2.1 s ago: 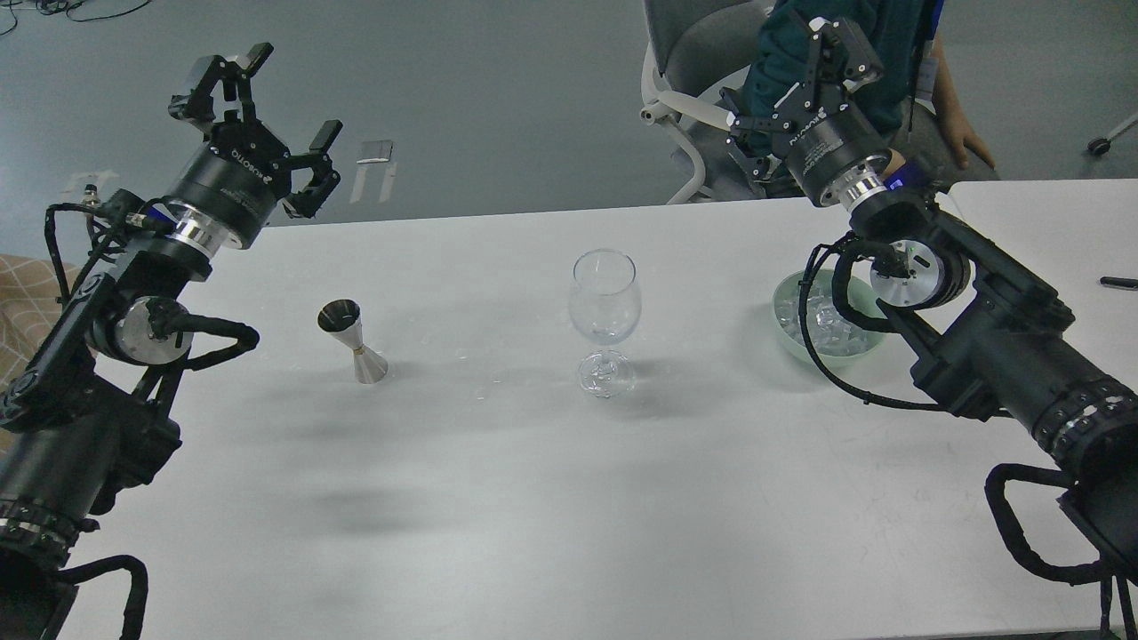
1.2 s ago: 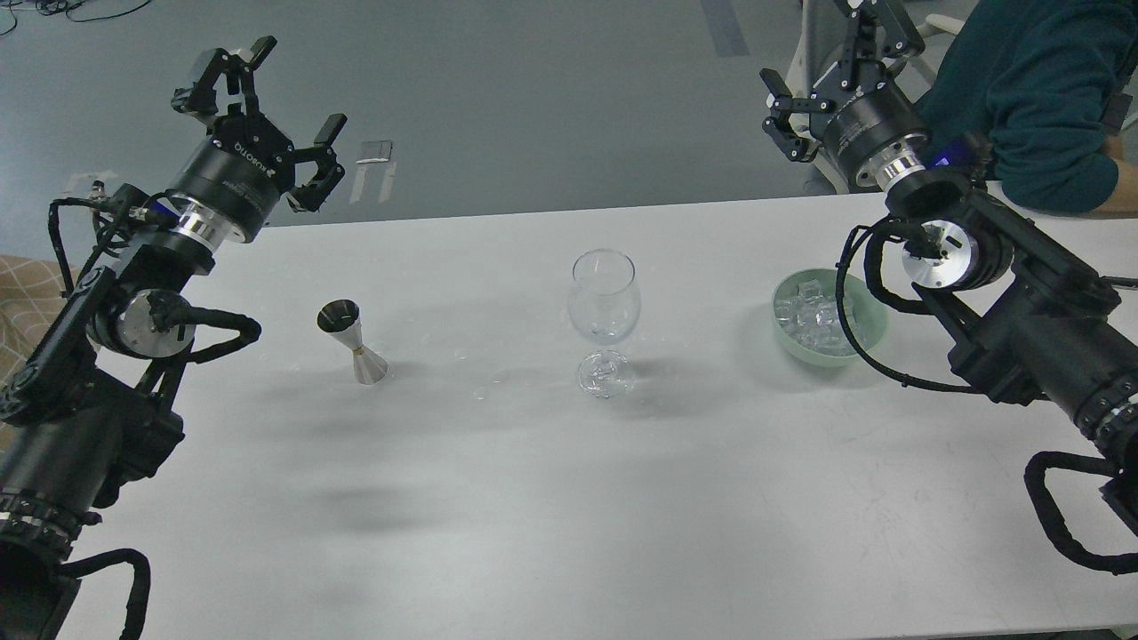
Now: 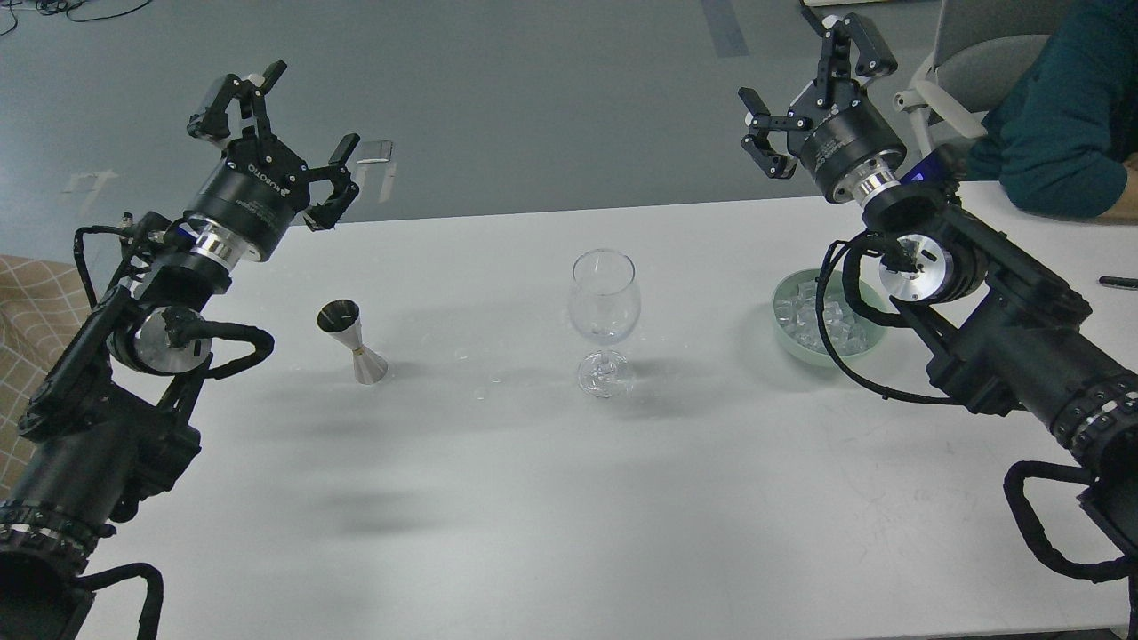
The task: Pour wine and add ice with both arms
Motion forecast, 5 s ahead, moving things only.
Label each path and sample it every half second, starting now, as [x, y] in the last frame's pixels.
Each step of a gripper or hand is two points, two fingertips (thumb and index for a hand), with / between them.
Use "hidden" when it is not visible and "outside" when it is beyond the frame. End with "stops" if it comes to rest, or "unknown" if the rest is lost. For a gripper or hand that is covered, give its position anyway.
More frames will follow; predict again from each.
robot's left gripper: [280, 67]/[349, 133] [277, 71]/[345, 136] [239, 74]/[309, 144] [79, 185]/[174, 245] [161, 335]/[250, 368] [261, 349]/[337, 372] [305, 344]/[376, 369] [311, 324]/[381, 348] [324, 313]/[386, 334] [339, 317]/[373, 329] [359, 308]/[362, 309]
robot's right gripper: [805, 18]/[747, 91] [796, 13]/[740, 88] [795, 15]/[740, 91] [774, 24]/[723, 99] [762, 39]/[713, 113] [758, 48]/[714, 122] [757, 45]/[714, 119] [754, 45]/[711, 120] [752, 46]/[711, 120] [749, 51]/[708, 125] [748, 54]/[709, 128]

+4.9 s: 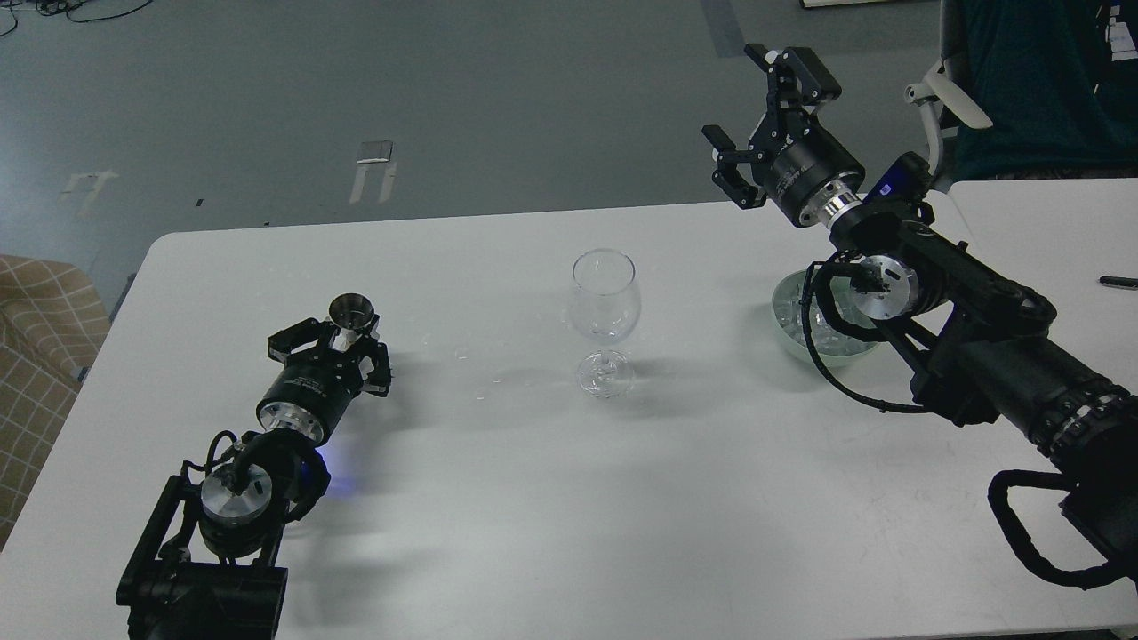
steel jigger: [357, 332] [357, 288] [373, 227] [455, 210] [509, 183] [533, 203] [556, 224] [567, 235] stops
robot's left gripper: [357, 309]/[365, 312] [362, 285]/[362, 285] [377, 218]/[377, 218] [480, 212]/[480, 212] [531, 181]/[531, 181] [551, 201]/[551, 201] [558, 212]/[558, 212] [565, 221]/[565, 221] [561, 216]/[561, 216] [561, 210]/[561, 210] [568, 199]/[568, 199]
robot's right gripper: [749, 54]/[709, 128] [747, 55]/[708, 129] [747, 56]/[707, 130] [748, 63]/[708, 136] [746, 65]/[707, 138] [746, 72]/[707, 145] [745, 73]/[707, 145] [742, 77]/[704, 149] stops

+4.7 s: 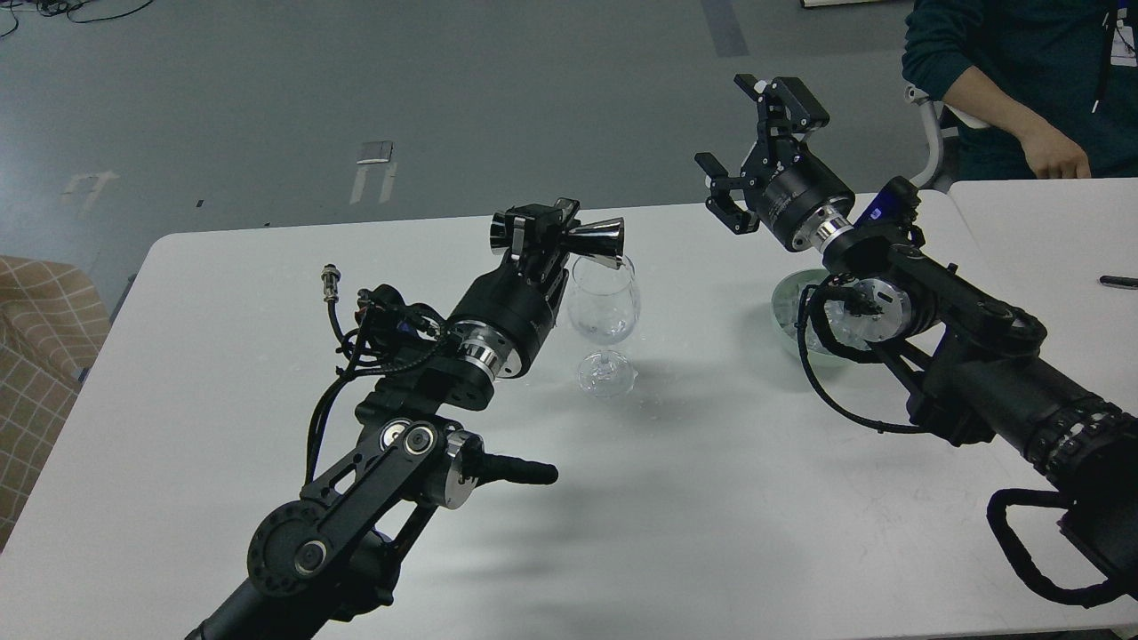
steel jigger: [573, 236] [564, 221] [549, 200] [416, 183] [333, 279] [336, 329] [340, 342] stops
human hand on the left: [1085, 158]/[1083, 180] [1087, 164]/[1084, 182] [1088, 169]/[1085, 185] [1103, 121]/[1105, 140] [1128, 52]/[1136, 76] [1131, 63]/[1136, 85] [1132, 67]/[1136, 89] [1132, 90]/[1136, 113] [1129, 102]/[1134, 122] [1127, 111]/[1127, 130] [1121, 121]/[1114, 140]
robot's left gripper: [572, 209]/[572, 209] [565, 199]/[565, 199] [550, 177]/[550, 177] [395, 153]/[398, 155] [332, 278]/[347, 283] [326, 312]/[353, 318] [326, 311]/[360, 320] [308, 311]/[377, 329] [315, 328]/[385, 350] [276, 365]/[348, 392] [23, 213]/[113, 270]
robot's right gripper: [739, 84]/[702, 156] [737, 85]/[700, 156] [737, 85]/[700, 156] [736, 85]/[699, 157] [731, 92]/[697, 163] [731, 93]/[697, 164] [731, 93]/[697, 164] [732, 93]/[697, 164] [732, 92]/[698, 164] [734, 95]/[699, 166] [781, 65]/[756, 141]

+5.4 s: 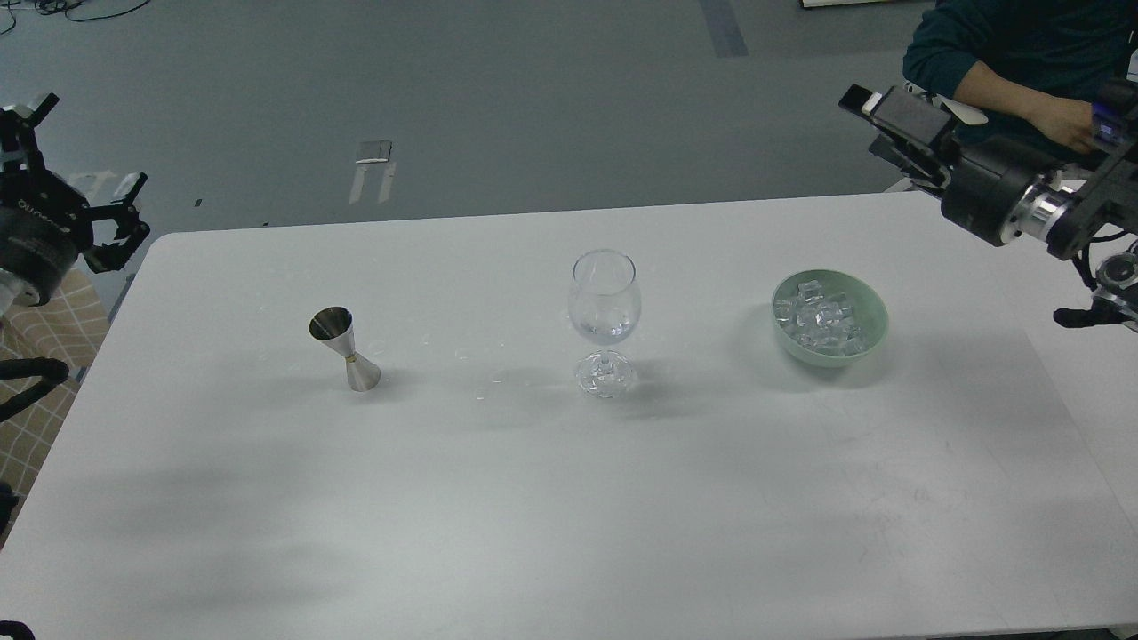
clear ice cube: [818, 316] hidden hidden hidden [820, 316] [862, 273] [935, 180] hidden [615, 215] [593, 256] [601, 272]
human hand on the left: [1102, 121]/[1094, 146] [1041, 128]/[1031, 151] [997, 121]/[987, 139] [992, 106]/[982, 125] [979, 92]/[970, 112] [948, 83]/[938, 104] [942, 82]/[932, 101] outside outside outside outside
robot's left gripper: [54, 97]/[135, 169] [156, 80]/[225, 151] [169, 85]/[237, 156] [177, 86]/[245, 156] [178, 83]/[246, 154] [180, 80]/[248, 152] [184, 74]/[253, 146] stops
robot's right gripper: [846, 109]/[874, 149] [835, 268]/[891, 261] [794, 310]/[839, 301] [805, 310]/[841, 302] [815, 309]/[834, 306] [845, 287]/[848, 287] [927, 105]/[930, 103] [710, 1]/outside [610, 207]/[612, 204] [590, 246]/[592, 243] [600, 272]/[614, 253]

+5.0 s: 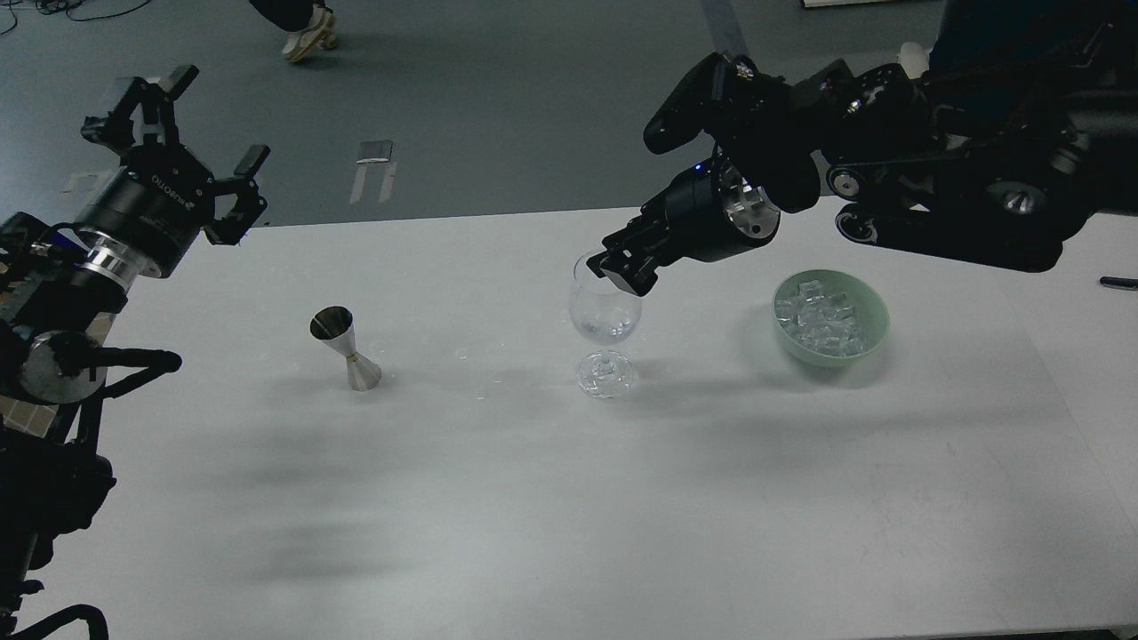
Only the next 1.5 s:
clear ice cube: [601, 272] [601, 290] [604, 311] [606, 329]
robot's right gripper: [600, 273]/[615, 253] [593, 276]/[619, 242] outside outside/[706, 36]

